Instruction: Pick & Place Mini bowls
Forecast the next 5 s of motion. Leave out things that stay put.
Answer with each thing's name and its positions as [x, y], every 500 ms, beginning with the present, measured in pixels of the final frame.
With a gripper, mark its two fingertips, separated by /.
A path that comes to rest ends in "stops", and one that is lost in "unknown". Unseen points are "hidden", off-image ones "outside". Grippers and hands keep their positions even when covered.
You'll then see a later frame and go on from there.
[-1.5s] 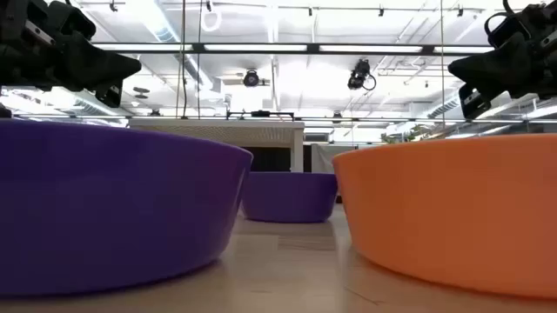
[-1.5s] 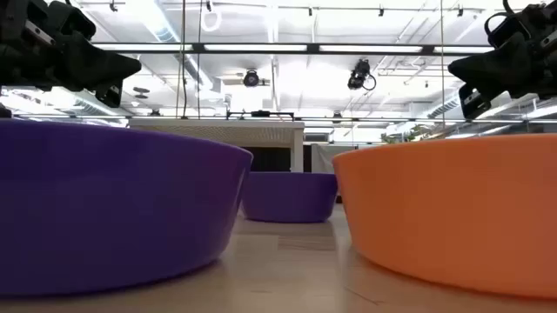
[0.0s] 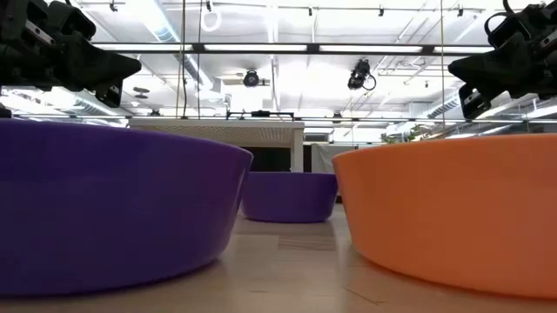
orange mini bowl: hidden hidden hidden hidden hidden hidden hidden hidden hidden [198, 92] [202, 111]
robot's left gripper: [141, 67]/[139, 66] [141, 67]/[139, 66] [141, 65]/[140, 64] [138, 22]/[136, 20] [196, 25]/[194, 22] [159, 97]/[141, 82] [140, 187]/[125, 196] [143, 191]/[142, 192] [186, 47]/[186, 47] [207, 86]/[207, 86] [212, 110]/[212, 110]
robot's right gripper: [453, 66]/[451, 69] [454, 6]/[452, 9] outside [362, 35]/[361, 38] [357, 73]/[352, 78] [358, 88]/[351, 94] stops

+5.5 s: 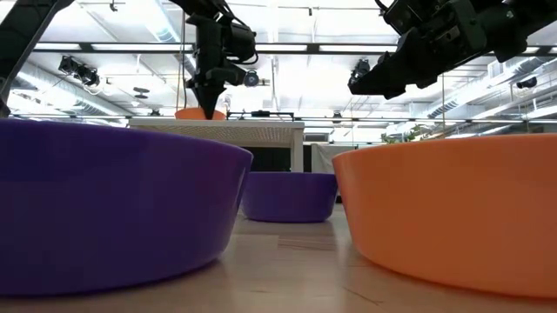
purple mini bowl: [288, 197] [288, 197] [288, 197] [288, 197] [288, 197] [288, 197] [288, 197] [285, 165] [277, 88] [273, 82] [267, 113]
robot's left gripper: [208, 119]/[208, 119] [206, 119]/[208, 119] [207, 79]/[214, 73] outside [256, 42]/[255, 36] [283, 119]/[279, 112] [285, 183]/[283, 183] [283, 182]/[283, 182] [279, 46]/[279, 46] [285, 80]/[286, 80] [280, 111]/[280, 111]
robot's right gripper: [359, 85]/[351, 91] [359, 84]/[351, 91] [359, 86]/[352, 92] [363, 83]/[355, 91] [363, 82]/[355, 89] [360, 76]/[352, 83] stops

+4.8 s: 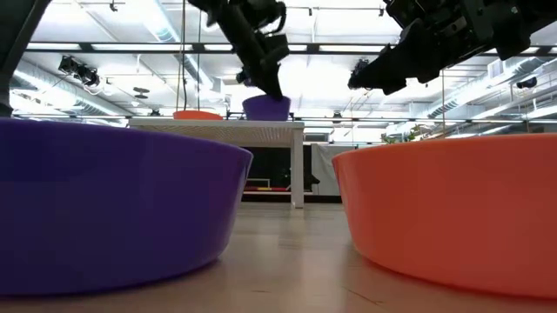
purple mini bowl: [266, 109] [269, 120] stops
green mini bowl: hidden hidden hidden hidden hidden hidden hidden hidden hidden [67, 105] [204, 87]
robot's left gripper: [282, 98]/[282, 98] [284, 115]/[284, 115] [281, 119]/[284, 118] [273, 83]/[282, 77] [210, 44]/[211, 30] [67, 69]/[49, 58] outside outside outside [28, 50]/[26, 49] [204, 90]/[204, 90]
robot's right gripper: [360, 76]/[352, 83] [359, 75]/[351, 82] [359, 74]/[351, 81] [359, 74]/[351, 81] [359, 74]/[351, 81] [359, 74]/[351, 81] [351, 53]/[343, 59] [346, 38]/[338, 44] [346, 41]/[339, 47] [348, 47]/[341, 54] [352, 60]/[345, 67]

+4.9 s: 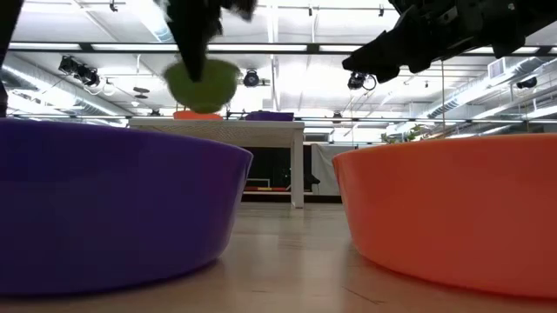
green mini bowl: [202, 85] [214, 96] [223, 104] stops
robot's left gripper: [194, 80]/[194, 80] [217, 102]/[217, 102] [219, 104]/[218, 104] [218, 104]/[218, 104] [219, 103]/[217, 104] [216, 100]/[211, 103] [204, 50]/[203, 46] [230, 44]/[229, 32] [264, 91]/[267, 81] [283, 107]/[288, 98] [284, 108]/[289, 99]
robot's right gripper: [352, 58]/[344, 66] [355, 67]/[347, 74] [354, 65]/[347, 73] [355, 66]/[347, 73] [355, 66]/[347, 73] [355, 66]/[347, 73] [361, 81]/[353, 87] [416, 148]/[403, 148] [464, 172]/[441, 172] [444, 204]/[439, 203] [377, 100]/[376, 100]

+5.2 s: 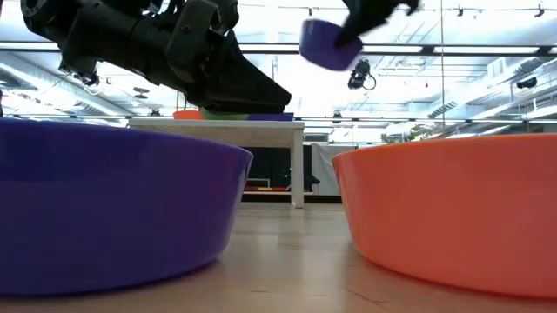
purple mini bowl: [330, 45] [276, 66] [271, 102] [271, 104] [271, 110] [270, 116] stops
robot's left gripper: [284, 108]/[289, 99] [284, 109]/[288, 100] [282, 112]/[287, 104] [282, 112]/[287, 104] [282, 112]/[287, 104] [282, 113]/[286, 105] [282, 113]/[286, 105] [282, 112]/[287, 104] [283, 111]/[287, 103] [329, 60]/[329, 41] [431, 18]/outside
robot's right gripper: [332, 47]/[332, 47] [273, 76]/[273, 76] [273, 104]/[272, 104] [271, 106]/[271, 106] [272, 107]/[271, 106] [273, 107]/[270, 105] [277, 102]/[272, 98] [319, 31]/[315, 34] [410, 37]/[402, 42] [447, 78]/[441, 81] [433, 88]/[429, 90]

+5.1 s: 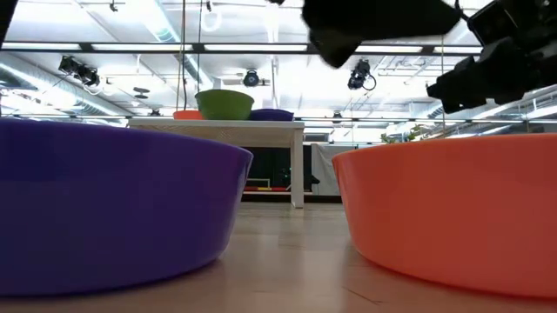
orange mini bowl: [487, 212] [487, 212] [470, 214] [444, 211] [453, 165] [485, 151] [527, 198] [544, 217] [515, 210] [498, 192] [495, 167]
robot's left gripper: [452, 20]/outside [491, 111]/outside [478, 188]/[548, 153] [481, 173]/[518, 158] outside outside outside outside outside outside outside
robot's right gripper: [434, 91]/[429, 93] [453, 129]/[447, 131] [461, 129]/[455, 131] [463, 133]/[457, 135] [464, 136]/[458, 137] [466, 140]/[460, 141] stops

